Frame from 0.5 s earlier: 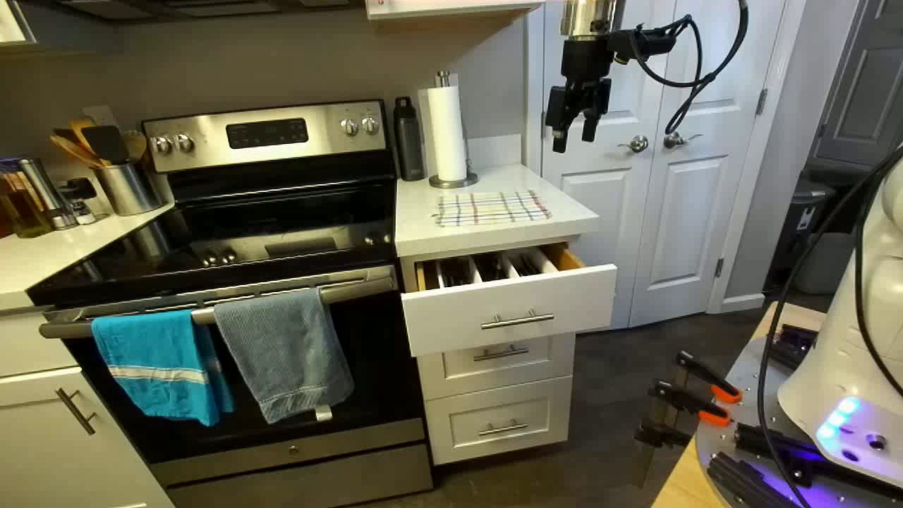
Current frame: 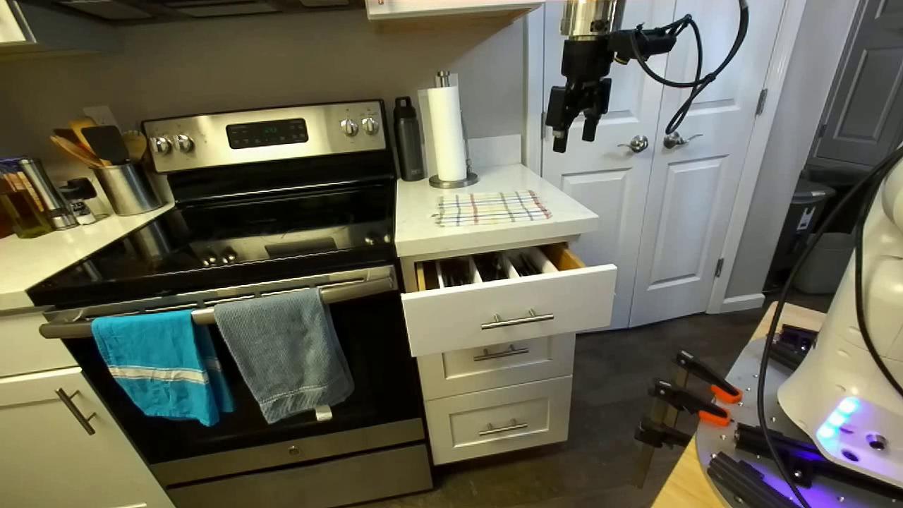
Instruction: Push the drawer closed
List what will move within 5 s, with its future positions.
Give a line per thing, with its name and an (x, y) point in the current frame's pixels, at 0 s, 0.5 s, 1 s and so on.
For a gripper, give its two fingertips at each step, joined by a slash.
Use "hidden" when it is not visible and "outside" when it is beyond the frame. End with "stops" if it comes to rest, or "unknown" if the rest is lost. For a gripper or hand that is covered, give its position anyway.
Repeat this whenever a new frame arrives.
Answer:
gripper: (588, 141)/(561, 152) (588, 141)/(561, 152) (569, 146)/(543, 158) (515, 185)/(495, 202) (488, 211)/(475, 230) (483, 227)/(476, 248) (481, 252)/(479, 276) (486, 286)/(489, 311) (491, 288)/(497, 313) (492, 289)/(497, 314) (476, 298)/(479, 323)

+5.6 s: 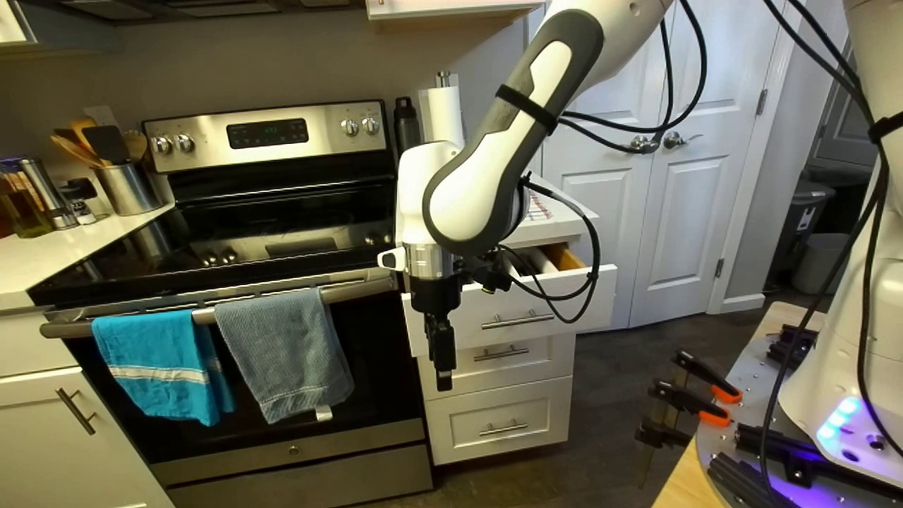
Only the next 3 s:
white cutlery drawer: (506, 299) (506, 299) (506, 299) (502, 291) (497, 283) (494, 278) (492, 277)
gripper: (437, 359)/(444, 387) (445, 345)/(457, 373) (453, 326)/(461, 353) (457, 306)/(459, 330) (453, 269)/(454, 292) (433, 279)/(433, 300) (417, 315)/(415, 332)

